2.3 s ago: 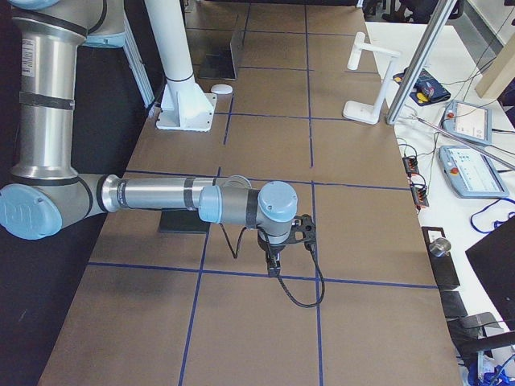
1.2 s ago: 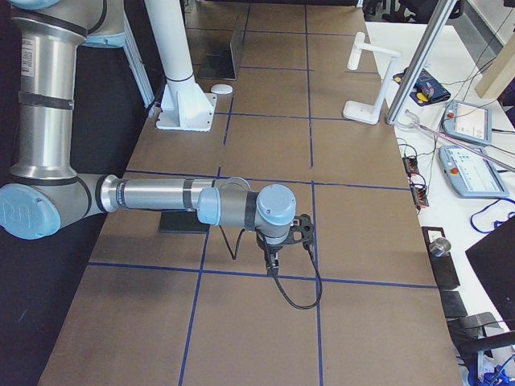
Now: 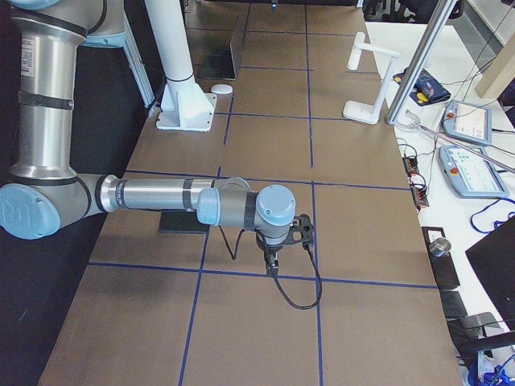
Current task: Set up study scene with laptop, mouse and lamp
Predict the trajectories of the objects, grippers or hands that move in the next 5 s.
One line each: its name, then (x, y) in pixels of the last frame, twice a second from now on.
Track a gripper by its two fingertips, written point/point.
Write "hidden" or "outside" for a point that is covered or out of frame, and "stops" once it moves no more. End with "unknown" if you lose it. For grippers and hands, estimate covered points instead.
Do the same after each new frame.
grey laptop: (224, 57) (224, 57) (224, 57) (224, 57) (225, 57) (225, 55) (231, 54) (243, 54) (255, 53) (267, 59) (279, 79)
robot's left gripper: (273, 6)/(272, 11) (252, 10)/(257, 15) (239, 15)/(249, 21) (230, 25)/(243, 31) (226, 28)/(240, 33) (231, 31)/(239, 33) (239, 29)/(240, 29) (249, 19)/(250, 19) (260, 20)/(261, 20) (283, 30)/(284, 30) (303, 45)/(304, 45)

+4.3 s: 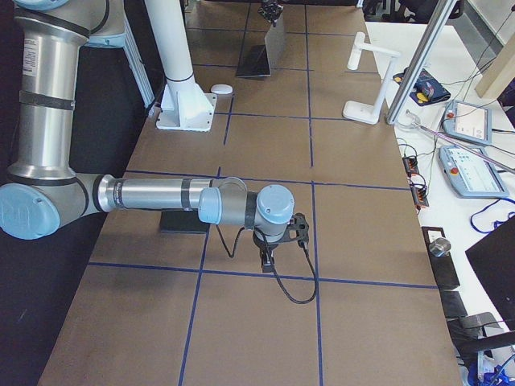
grey laptop: (263, 53) (275, 73) (288, 93) (292, 103) (291, 107) (290, 111) stops
robot's left gripper: (274, 26)/(275, 26) (298, 40)/(299, 40) (309, 59)/(310, 58) (304, 76)/(305, 75) (304, 84)/(304, 84) (305, 83)/(306, 83) (304, 83)/(308, 82) (293, 73)/(311, 72) (281, 59)/(298, 58) (267, 53)/(280, 55) (264, 53)/(276, 56)
robot's right gripper: (261, 237)/(265, 265) (260, 239)/(263, 267) (260, 239)/(263, 267) (260, 239)/(263, 267) (260, 239)/(263, 267) (261, 238)/(264, 266) (261, 238)/(264, 266) (262, 234)/(265, 261) (258, 210)/(261, 236) (246, 194)/(244, 218) (230, 194)/(224, 215)

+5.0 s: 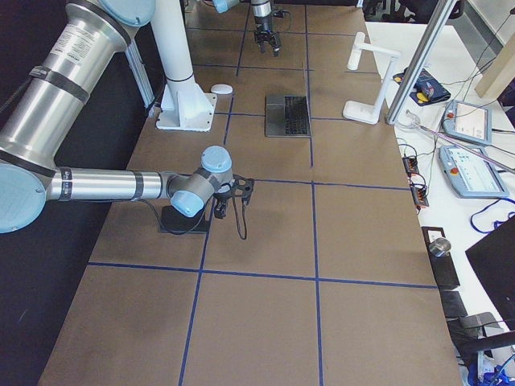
black mouse pad: (184, 220) (184, 220) (184, 220) (184, 220) (191, 212) (198, 204) (205, 195) (231, 179) (263, 161) (286, 148) (289, 146)
robot's left gripper: (264, 53)/(276, 56) (261, 55)/(273, 59) (260, 55)/(271, 60) (259, 55)/(271, 59) (259, 54)/(271, 58) (259, 52)/(270, 55) (257, 47)/(268, 50) (255, 46)/(266, 50) (241, 50)/(248, 57) (230, 55)/(233, 65) (227, 60)/(228, 70)
robot's right gripper: (230, 194)/(223, 215) (220, 205)/(213, 226) (210, 216)/(203, 238) (204, 216)/(198, 236) (200, 221)/(197, 234) (200, 224)/(200, 226) (218, 204)/(218, 204) (255, 175)/(255, 175) (288, 160)/(287, 160) (301, 154)/(301, 155) (304, 152)/(304, 153)

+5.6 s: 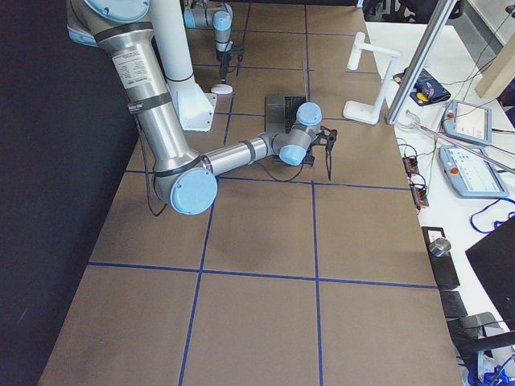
white computer mouse: (221, 89) (221, 89) (221, 89) (221, 89) (221, 89) (223, 88) (233, 93) (246, 100) (258, 110) (270, 123) (283, 137)
robot's left gripper: (226, 72)/(223, 82) (226, 78)/(223, 88) (225, 81)/(223, 91) (226, 82)/(223, 92) (226, 85)/(224, 93) (227, 85)/(226, 92) (237, 85)/(235, 91) (251, 92)/(249, 98) (263, 107)/(261, 114) (275, 126)/(274, 133) (288, 136)/(287, 144)
robot's right gripper: (310, 143)/(305, 157) (314, 142)/(307, 161) (314, 142)/(307, 161) (314, 143)/(307, 162) (314, 143)/(307, 161) (314, 141)/(307, 160) (316, 141)/(308, 160) (319, 156)/(310, 176) (319, 174)/(310, 196) (316, 188)/(308, 210) (315, 189)/(307, 212)

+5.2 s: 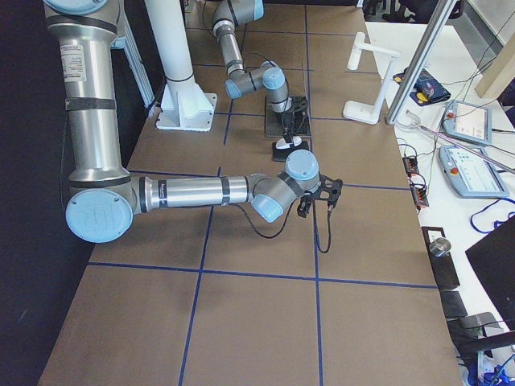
robot's left gripper: (294, 138)/(293, 146) (303, 139)/(302, 147) (302, 141)/(302, 149) (294, 145)/(294, 153) (297, 143)/(297, 151) (298, 141)/(298, 151) (298, 138)/(298, 150) (294, 128)/(294, 139) (289, 107)/(288, 116) (288, 82)/(286, 88) (291, 56)/(288, 63)
robot's right gripper: (314, 188)/(306, 211) (314, 188)/(306, 211) (313, 187)/(306, 210) (313, 189)/(305, 212) (313, 189)/(305, 212) (313, 189)/(305, 211) (313, 189)/(305, 211) (312, 190)/(304, 212) (312, 192)/(303, 214) (310, 197)/(302, 220) (298, 215)/(295, 241)

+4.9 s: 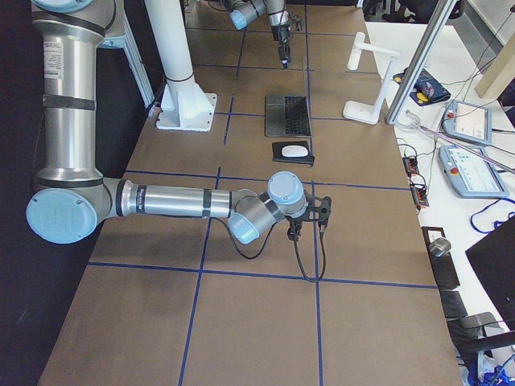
robot's left gripper: (289, 62)/(287, 68) (296, 41)/(292, 49) (305, 13)/(298, 24) outside/(297, 0) outside outside outside outside stops
robot's right gripper: (303, 209)/(298, 234) (293, 229)/(295, 256) (297, 237)/(303, 265) (299, 237)/(305, 264) (297, 239)/(303, 267) (294, 238)/(299, 266) (288, 233)/(293, 261) (275, 225)/(281, 252) (271, 230)/(279, 257) stops

